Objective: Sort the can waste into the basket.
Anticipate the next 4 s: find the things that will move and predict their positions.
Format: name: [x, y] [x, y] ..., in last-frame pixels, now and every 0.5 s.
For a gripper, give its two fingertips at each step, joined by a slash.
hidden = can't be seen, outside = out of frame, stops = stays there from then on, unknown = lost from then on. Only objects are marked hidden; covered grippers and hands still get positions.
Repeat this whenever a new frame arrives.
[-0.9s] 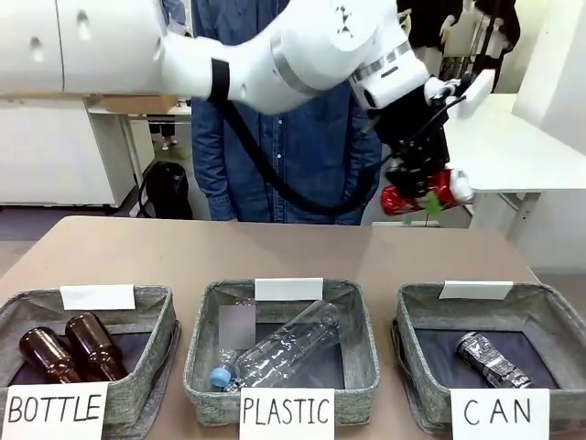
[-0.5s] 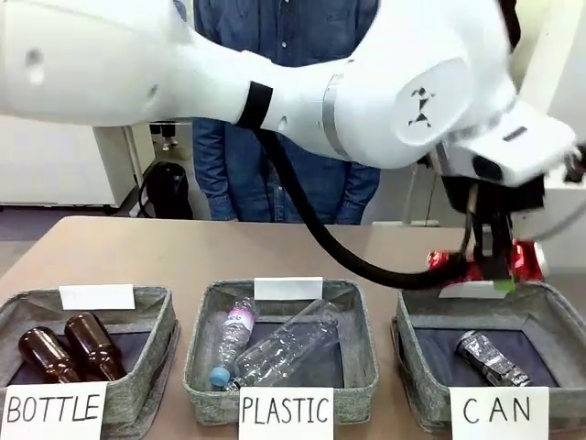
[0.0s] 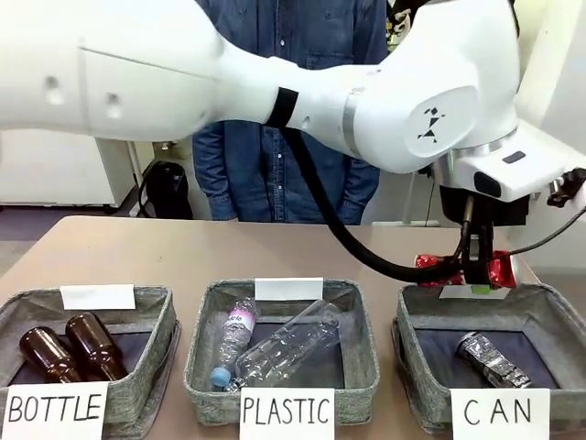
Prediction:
crushed red can: [466, 270] [477, 269] [472, 296] [467, 324] [461, 352] stops
crushed black and silver can: [494, 362] [494, 362] [498, 363] [503, 363] [508, 364] stops
robot's left gripper: [485, 286]/[487, 267] [491, 290]/[496, 249] [490, 286]/[497, 245] [472, 277]/[477, 237] [304, 256]/[290, 235] [191, 261]/[180, 269] [181, 220]/[171, 237] [202, 224]/[186, 249] [169, 236]/[145, 270]
robot's right gripper: outside outside outside outside outside [502, 220]/[485, 153] [438, 234]/[419, 166] [437, 223]/[424, 155] [399, 227]/[394, 162]

